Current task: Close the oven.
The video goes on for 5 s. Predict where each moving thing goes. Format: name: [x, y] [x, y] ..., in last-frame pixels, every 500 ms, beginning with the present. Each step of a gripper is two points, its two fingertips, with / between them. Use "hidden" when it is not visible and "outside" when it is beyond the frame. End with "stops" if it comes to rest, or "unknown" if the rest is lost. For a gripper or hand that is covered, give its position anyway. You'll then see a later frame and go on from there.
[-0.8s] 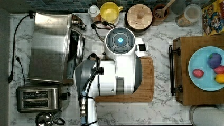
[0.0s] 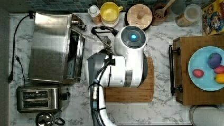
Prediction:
glass toaster oven door: [94, 60] [94, 60] [94, 60] [94, 60] [94, 60] [94, 60] [94, 60] [94, 60] [94, 60] [92, 59] [88, 59]
gripper: [118, 59]/[115, 57] [124, 64]/[121, 62] [131, 65]/[129, 64] [129, 66]/[127, 65] [115, 68]/[113, 67] [111, 67]/[109, 66] [110, 65]/[108, 64] [110, 65]/[108, 64] [107, 64]/[105, 64] [104, 63]/[101, 63] [97, 62]/[94, 62]

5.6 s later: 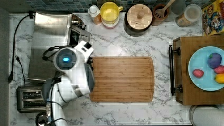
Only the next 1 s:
glass toaster oven door: [82, 58] [77, 57] [74, 57]
gripper: [84, 61]/[81, 61] [69, 60]/[66, 61] [66, 61]/[62, 61]

